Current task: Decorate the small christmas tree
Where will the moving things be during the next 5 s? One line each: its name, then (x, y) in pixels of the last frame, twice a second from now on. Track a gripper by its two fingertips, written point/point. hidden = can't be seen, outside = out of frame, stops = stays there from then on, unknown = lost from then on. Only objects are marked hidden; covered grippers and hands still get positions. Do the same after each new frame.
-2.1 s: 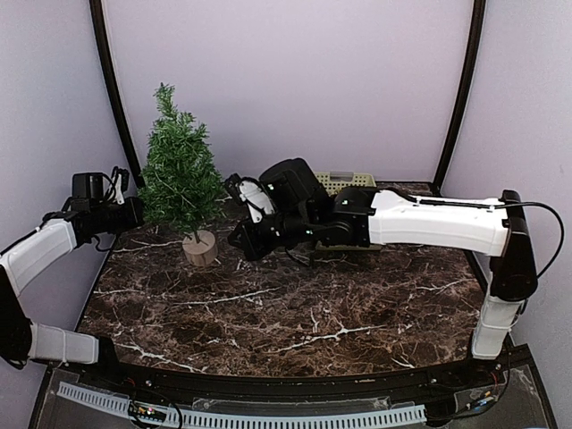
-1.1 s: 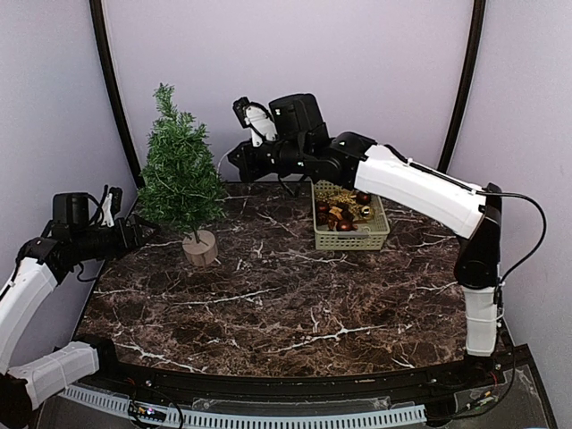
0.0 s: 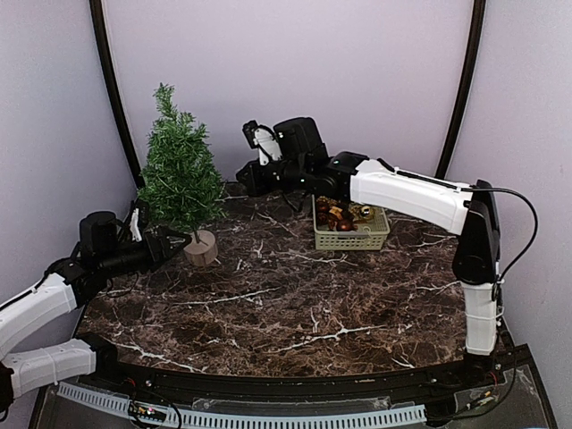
small green christmas tree: (182, 181) (176, 188) (170, 194) (165, 198) (165, 198) (165, 198) (166, 195) stops
thin wire string lights: (204, 204) (201, 212) (198, 220) (193, 222) (191, 208) (193, 223) (192, 230) stops
robot's left gripper: (176, 249)/(190, 238) (187, 238)/(191, 234) (171, 248)/(172, 247) (157, 261)/(157, 261) (155, 262)/(156, 262) (155, 261)/(156, 261) (148, 249)/(149, 248) (136, 250)/(154, 240) (176, 275)/(187, 271) (211, 276)/(225, 281) (230, 271)/(232, 272)
robot's right gripper: (239, 177)/(239, 177) (241, 174)/(241, 174) (246, 185)/(246, 184) (228, 197)/(229, 197) (219, 169)/(220, 169) (229, 203)/(230, 203) (232, 260)/(233, 259) (220, 251)/(220, 251) (212, 235)/(213, 235) (210, 228)/(210, 227) (212, 228)/(213, 228)

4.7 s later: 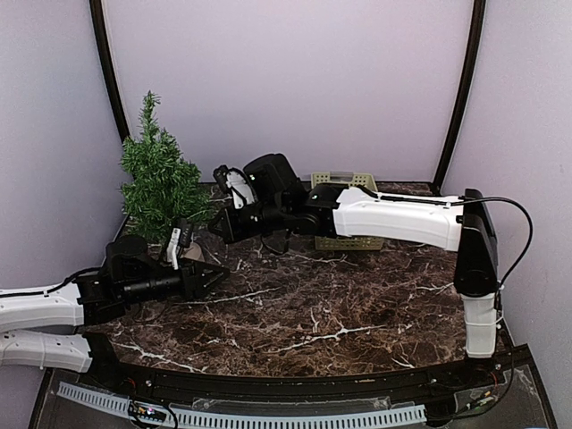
small green christmas tree: (166, 190) (166, 190) (166, 190) (166, 190) (166, 190) (166, 190) (166, 190) (166, 190) (169, 191) (200, 193) (231, 196)
thin wire string lights: (191, 232) (191, 234) (189, 241) (189, 236) (196, 213) (202, 190) (198, 188) (195, 187) (193, 186) (221, 187) (249, 189)
robot's left gripper: (221, 269)/(229, 272) (229, 268)/(229, 268) (221, 256)/(222, 255) (220, 250)/(221, 249) (189, 255)/(200, 239) (143, 216)/(162, 200) (129, 136)/(155, 126) (119, 118)/(148, 109) (142, 110)/(162, 103) (167, 108)/(168, 108) (206, 101)/(206, 101)
robot's right gripper: (210, 229)/(211, 229) (219, 232)/(233, 229) (251, 265)/(271, 250) (204, 293)/(215, 278) (232, 252)/(232, 252) (262, 167)/(263, 166) (240, 146)/(241, 146) (225, 134)/(225, 134) (220, 146)/(220, 146) (236, 140)/(236, 140) (272, 125)/(273, 125)

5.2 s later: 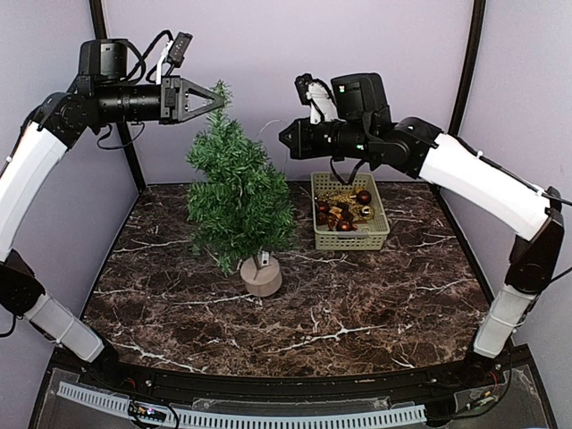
small green christmas tree: (241, 197) (243, 210) (245, 222) stops
thin wire string lights: (258, 189) (259, 196) (260, 202) (257, 202) (255, 202) (254, 202) (254, 202) (256, 199) (256, 198) (254, 193) (251, 187)
robot's left gripper: (220, 101)/(221, 100) (252, 127)/(252, 127) (240, 131)/(246, 133) (201, 86)/(218, 82) (262, 131)/(274, 132) (267, 136)/(270, 136) (263, 132)/(263, 132) (262, 130)/(262, 130) (264, 127)/(264, 127) (264, 128)/(265, 128) (235, 139)/(235, 139)
robot's right gripper: (282, 137)/(283, 136) (304, 132)/(304, 132) (299, 140)/(300, 140) (288, 142)/(289, 142) (275, 131)/(275, 131) (272, 131)/(273, 131) (286, 151)/(312, 145) (312, 192)/(337, 179) (297, 207)/(316, 183) (293, 190)/(301, 178) (319, 144)/(319, 143)

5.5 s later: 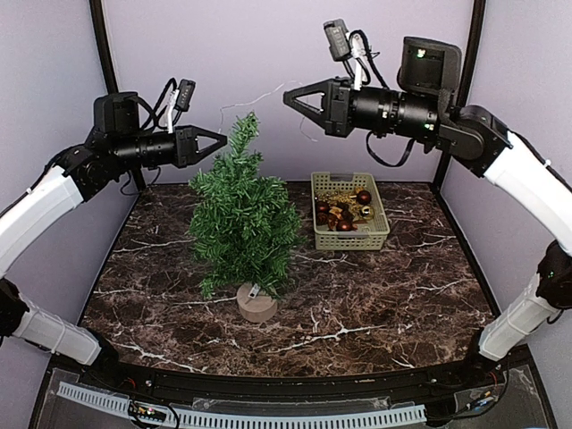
thin wire string lights: (248, 181) (237, 193) (229, 202) (230, 205) (232, 208) (235, 211) (239, 216) (243, 220) (248, 223) (251, 223) (252, 215)
robot's left gripper: (226, 141)/(226, 141) (220, 149)/(222, 150) (168, 159)/(181, 156) (160, 151)/(169, 137) (190, 153)/(197, 146) (185, 161)/(186, 161) (196, 188)/(196, 188) (193, 191)/(200, 186) (189, 207)/(198, 202) (199, 212)/(207, 209) (202, 210)/(209, 209)
robot's right gripper: (284, 99)/(284, 98) (219, 163)/(220, 163) (209, 191)/(209, 190) (199, 211)/(200, 210) (199, 218)/(200, 218) (210, 240)/(210, 239) (243, 236)/(243, 235) (279, 211)/(279, 210) (304, 209)/(305, 208) (311, 219)/(312, 219) (303, 164)/(304, 163)

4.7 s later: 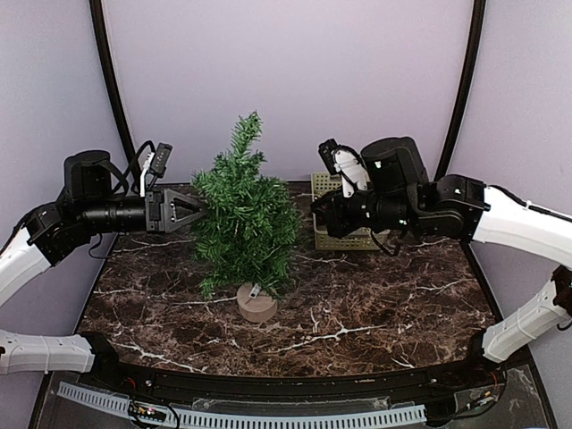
thin wire string lights: (252, 222) (252, 211) (249, 209) stops
robot's left gripper: (201, 212)/(209, 209) (191, 196)/(202, 194) (201, 139)/(217, 135) (243, 128)/(252, 125) (256, 129)/(258, 128) (255, 126)/(256, 126) (256, 132)/(256, 132) (253, 129)/(253, 129) stops
robot's right gripper: (313, 207)/(314, 206) (294, 146)/(295, 146) (277, 142)/(277, 142) (262, 125)/(263, 124) (260, 130)/(260, 129) (271, 147)/(293, 135) (303, 125)/(318, 127) (284, 129)/(293, 137) (281, 124)/(287, 130) stops

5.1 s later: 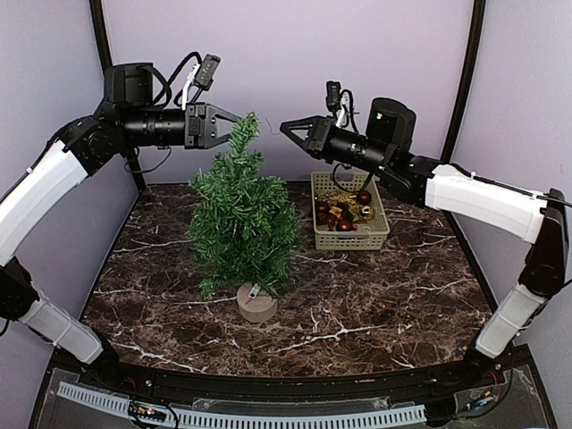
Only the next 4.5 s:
robot's left gripper: (251, 128)/(251, 128) (243, 137)/(243, 137) (227, 142)/(230, 143) (204, 137)/(212, 139) (194, 139)/(204, 141) (193, 140)/(204, 141) (192, 143)/(204, 144) (192, 144)/(204, 145) (190, 143)/(202, 144) (192, 149)/(205, 150)
robot's right gripper: (283, 127)/(285, 129) (289, 117)/(289, 117) (267, 83)/(267, 83) (239, 117)/(239, 117) (264, 166)/(264, 165) (285, 130)/(286, 130) (261, 166)/(262, 165) (253, 168)/(253, 167) (281, 146)/(281, 146) (281, 192)/(282, 192)

